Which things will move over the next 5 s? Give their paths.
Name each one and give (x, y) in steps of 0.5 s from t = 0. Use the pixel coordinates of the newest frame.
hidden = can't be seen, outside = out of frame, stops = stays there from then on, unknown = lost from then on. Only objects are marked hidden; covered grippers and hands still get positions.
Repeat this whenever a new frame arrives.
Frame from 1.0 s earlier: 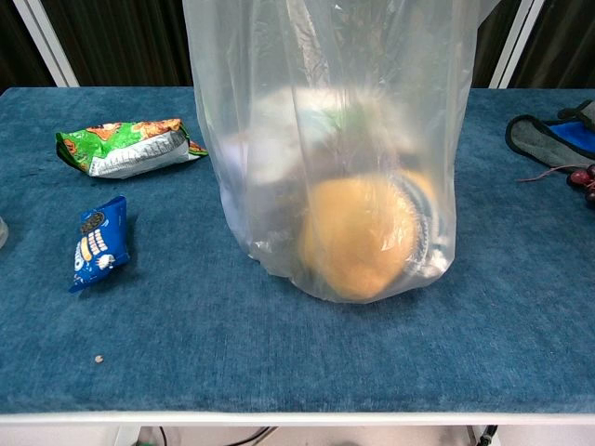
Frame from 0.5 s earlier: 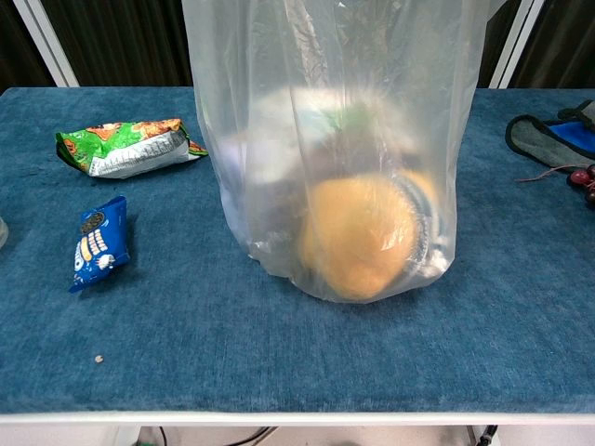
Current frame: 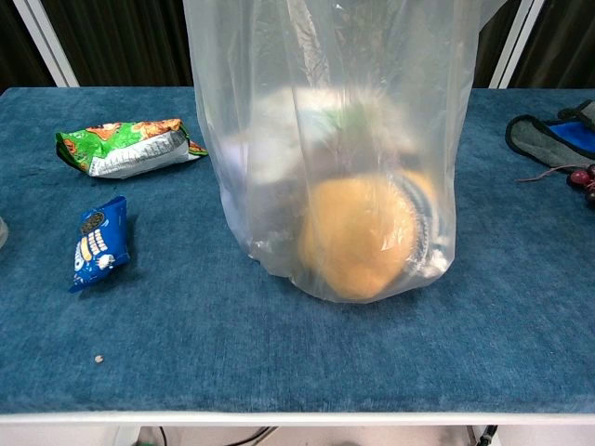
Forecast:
translucent plastic bag with groceries: (335, 138) (333, 139) (332, 138) (330, 140) (327, 140) (325, 141) (322, 143) (319, 140) (321, 143) (319, 145) (316, 145)

